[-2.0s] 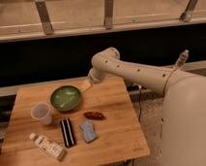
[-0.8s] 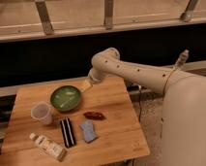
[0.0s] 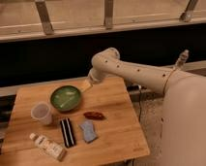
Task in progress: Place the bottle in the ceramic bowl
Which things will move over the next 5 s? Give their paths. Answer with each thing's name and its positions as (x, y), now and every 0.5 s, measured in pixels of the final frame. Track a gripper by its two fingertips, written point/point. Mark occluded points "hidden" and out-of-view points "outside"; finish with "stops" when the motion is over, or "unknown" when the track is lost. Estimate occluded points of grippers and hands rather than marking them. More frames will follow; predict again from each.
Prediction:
robot's right gripper: (83, 92)/(99, 82) (78, 93)/(93, 82) (70, 98)/(84, 85) (69, 101)/(82, 88) (60, 122)/(74, 106) (56, 128)/(71, 111) (53, 133)/(68, 114) (43, 152)/(58, 128) (31, 162)/(45, 135) (34, 158)/(47, 134) (45, 150)/(52, 139)

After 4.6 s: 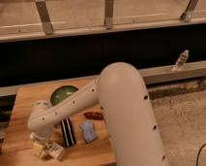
white plastic bottle with label: (49, 147) (50, 145) (52, 144) (58, 135) (66, 121) (71, 107) (58, 94) (48, 86) (53, 86) (57, 88) (61, 93)
robot's right gripper: (36, 157)/(49, 134) (46, 148)/(51, 140) (49, 144)/(50, 143) (52, 143)/(53, 141) (61, 132)/(62, 130) (70, 108)/(71, 106) (54, 95)/(55, 94) (46, 87)/(47, 86) (54, 86)/(55, 85) (54, 88)/(55, 87) (60, 96)/(60, 95)

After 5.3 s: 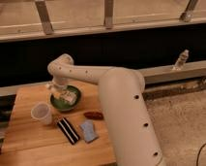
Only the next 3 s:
robot's right gripper: (60, 95)/(60, 94) (57, 99)/(63, 91) (55, 102)/(65, 87) stops

